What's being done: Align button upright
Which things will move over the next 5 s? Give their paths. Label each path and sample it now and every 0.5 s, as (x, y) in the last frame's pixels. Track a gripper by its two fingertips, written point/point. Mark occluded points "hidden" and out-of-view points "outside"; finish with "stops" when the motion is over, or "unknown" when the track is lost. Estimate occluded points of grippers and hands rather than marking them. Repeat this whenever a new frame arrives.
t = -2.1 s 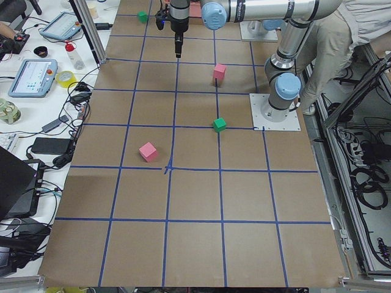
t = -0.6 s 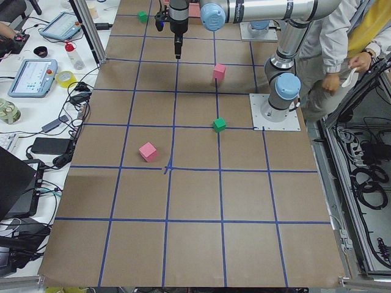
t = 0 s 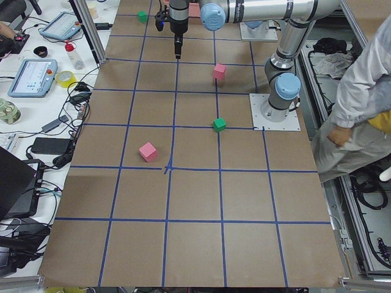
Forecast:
robot's right gripper: outside (184, 2)/outside (186, 6)/outside (187, 7)/(188, 0) (188, 9)/(188, 2) (189, 9)/(189, 5) (187, 3)/(187, 1) outside outside (177, 15)/(177, 13) (180, 46)/(180, 43)

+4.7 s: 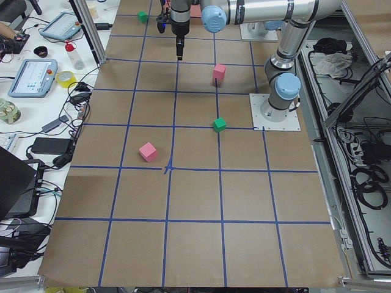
robot's left gripper: (180, 61)/(181, 48) (181, 61)/(181, 48) (181, 61)/(181, 48) (180, 60)/(181, 47) (180, 60)/(181, 47) (180, 59)/(180, 46) (179, 60)/(179, 47) (177, 62)/(177, 49) (177, 57)/(179, 45) (185, 55)/(186, 43) (189, 61)/(190, 50)
robot's right gripper: (178, 29)/(178, 26) (180, 54)/(180, 51) (182, 63)/(181, 60) (186, 65)/(185, 62) (187, 66)/(186, 62) (186, 58)/(184, 50) (191, 17)/(189, 9) outside stops

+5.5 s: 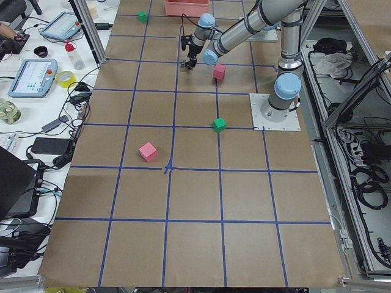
yellow-capped black push button: (187, 63) (187, 63) (187, 63) hidden hidden hidden hidden (194, 54) hidden hidden (193, 59)
robot's left gripper: (190, 69)/(189, 58) (189, 70)/(188, 59) (190, 66)/(189, 62) (188, 57)/(185, 53) (187, 52)/(183, 49) (194, 49)/(189, 47) (196, 53)/(192, 51) (197, 54)/(193, 53) (200, 61)/(191, 58) (194, 63)/(181, 59) (180, 67)/(169, 58)

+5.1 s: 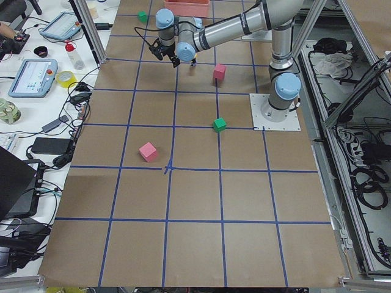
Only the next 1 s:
robot's left gripper: (176, 67)/(166, 57) (168, 60)/(165, 48) (170, 55)/(171, 42)

